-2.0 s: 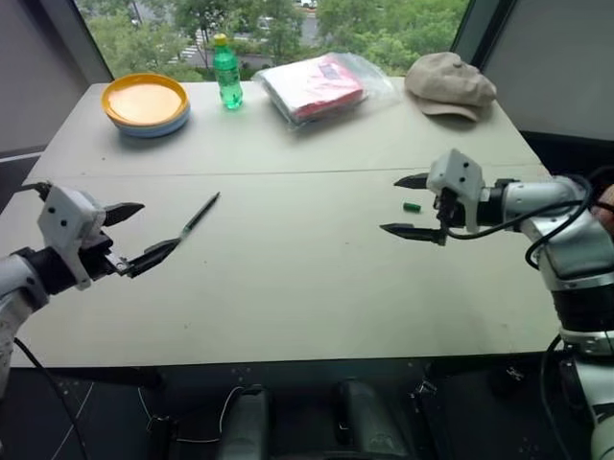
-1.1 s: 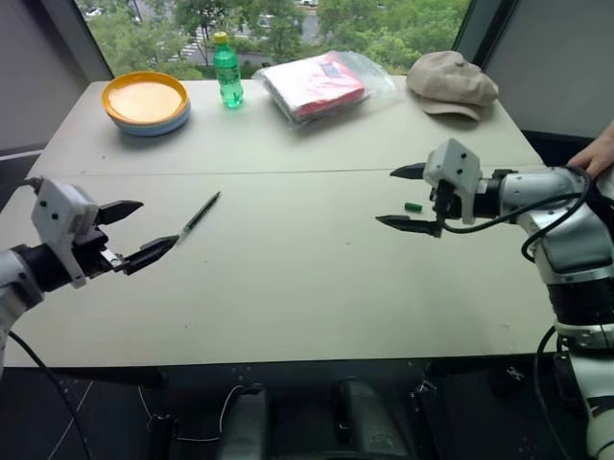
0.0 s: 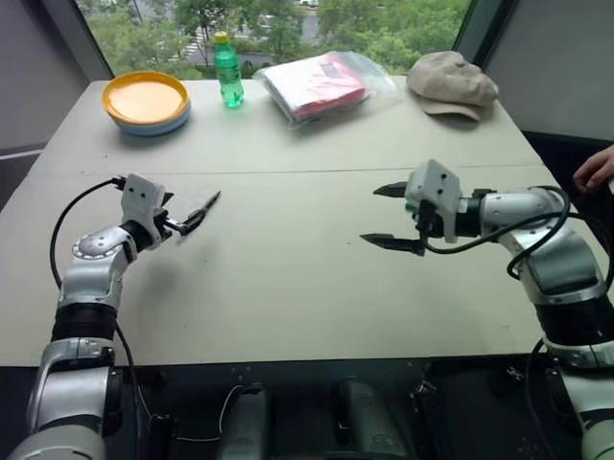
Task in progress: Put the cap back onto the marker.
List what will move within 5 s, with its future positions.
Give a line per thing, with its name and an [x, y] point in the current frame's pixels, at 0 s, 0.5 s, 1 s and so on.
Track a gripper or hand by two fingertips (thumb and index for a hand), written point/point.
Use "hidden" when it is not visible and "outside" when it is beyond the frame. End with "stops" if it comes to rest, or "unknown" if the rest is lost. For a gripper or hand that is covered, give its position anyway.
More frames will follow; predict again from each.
black marker pen: [200, 218] [203, 217] [203, 217] [203, 217] [224, 220] [237, 212] stops
green marker cap: [413, 207] [416, 208] [416, 208] [416, 208] [414, 208] [412, 207] [412, 207] [411, 207] [405, 206] [394, 207] [387, 207]
left gripper: [175, 194]/[206, 211] [181, 203]/[212, 216] [189, 203]/[213, 213] [201, 209]/[210, 213] [226, 215]/[230, 220] [239, 209]/[242, 215] stops
right gripper: [372, 193]/[360, 236] [379, 188]/[363, 231] [382, 186]/[364, 230] [384, 185]/[366, 228] [395, 181]/[373, 216] [415, 186]/[391, 211] [421, 197]/[397, 218] [420, 201]/[395, 218] [414, 202]/[394, 215] [401, 208]/[393, 214] [392, 207]/[378, 219]
human hand: [587, 188]/[577, 187] [590, 193]/[579, 193] [591, 193]/[580, 193] [591, 193]/[580, 192] [589, 192]/[578, 193] [585, 190]/[574, 192] [583, 190]/[574, 191] [580, 188]/[572, 190] [576, 184]/[566, 186] [570, 181]/[562, 184] [564, 179]/[556, 182]

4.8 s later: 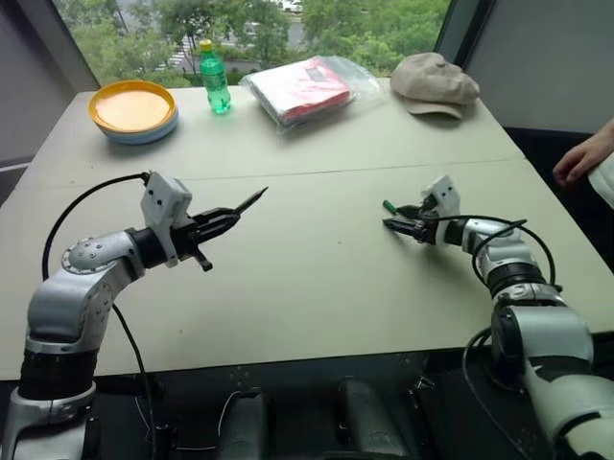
black marker pen: [234, 213] [237, 214] [236, 215] [244, 224] [250, 225] [255, 226] [259, 227] [263, 227] [265, 228] stops
green marker cap: [390, 207] [384, 206] [382, 206] [362, 211] [331, 223] [322, 225] [318, 224] [314, 224] [310, 224] [307, 224] [305, 226]
left gripper: [236, 210]/[241, 216] [239, 211]/[243, 217] [238, 212]/[242, 217] [246, 220]/[249, 227] [253, 222]/[254, 228] [258, 222]/[258, 229] [262, 223]/[262, 229] [265, 224]/[266, 230] stops
right gripper: [395, 209]/[382, 220] [388, 204]/[372, 216] [384, 203]/[377, 208] [360, 208]/[357, 212] [327, 220]/[327, 227] [318, 221]/[318, 229] [314, 220]/[314, 228] [310, 220]/[310, 228] [306, 220]/[306, 227] stops
human hand: [567, 180]/[559, 183] [559, 176]/[552, 179] [559, 176]/[551, 179] [560, 176]/[553, 179] [578, 187]/[566, 188] [586, 182]/[576, 181] [590, 172]/[585, 168] [597, 166]/[596, 158] [572, 153]/[565, 154] [550, 135]/[537, 138] [546, 137]/[533, 142]

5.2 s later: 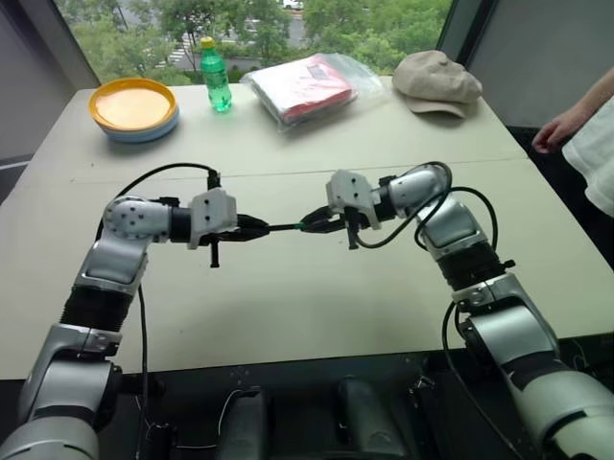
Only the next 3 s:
black marker pen: [269, 228] [264, 230] [260, 232] [251, 251] [208, 218] [168, 245] [167, 251]
green marker cap: [304, 226] [299, 227] [295, 228] [286, 244] [235, 198] [182, 219] [179, 225]
left gripper: [270, 225]/[270, 232] [265, 227]/[266, 234] [261, 229]/[262, 236] [252, 247]/[253, 254] [206, 217]/[210, 224] [168, 246]/[174, 249] [167, 252]/[173, 254]
right gripper: [300, 222]/[300, 230] [295, 223]/[295, 231] [291, 224]/[291, 233] [281, 216]/[286, 248] [296, 190]/[296, 234] [306, 197]/[293, 237] [325, 172]/[320, 221]
human hand: [549, 145]/[537, 150] [556, 156]/[546, 163] stops

